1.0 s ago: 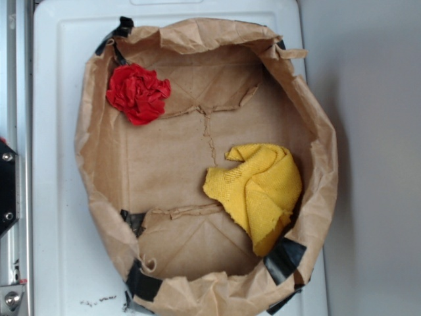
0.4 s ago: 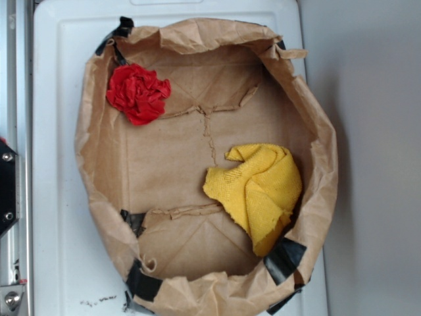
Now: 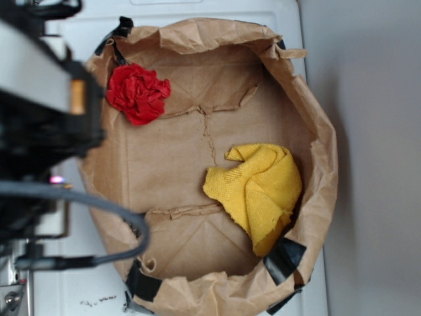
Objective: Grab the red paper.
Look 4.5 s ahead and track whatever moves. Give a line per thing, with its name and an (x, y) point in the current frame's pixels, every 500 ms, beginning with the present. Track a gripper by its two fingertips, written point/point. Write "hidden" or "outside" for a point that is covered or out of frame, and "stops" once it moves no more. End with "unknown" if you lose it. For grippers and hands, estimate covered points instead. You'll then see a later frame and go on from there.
crumpled red paper: (137, 93) (137, 93) (137, 93) (137, 93) (137, 93) hidden hidden (129, 105) (130, 89) (155, 91)
black robot gripper: (23, 174)/(23, 89) (78, 161)/(78, 75) (113, 146)/(113, 64) (164, 124)/(164, 50) (148, 133)/(155, 67) (137, 126)/(148, 75) (140, 112)/(150, 80) (135, 120)/(145, 89) (142, 107)/(153, 72) (166, 109)/(177, 73)

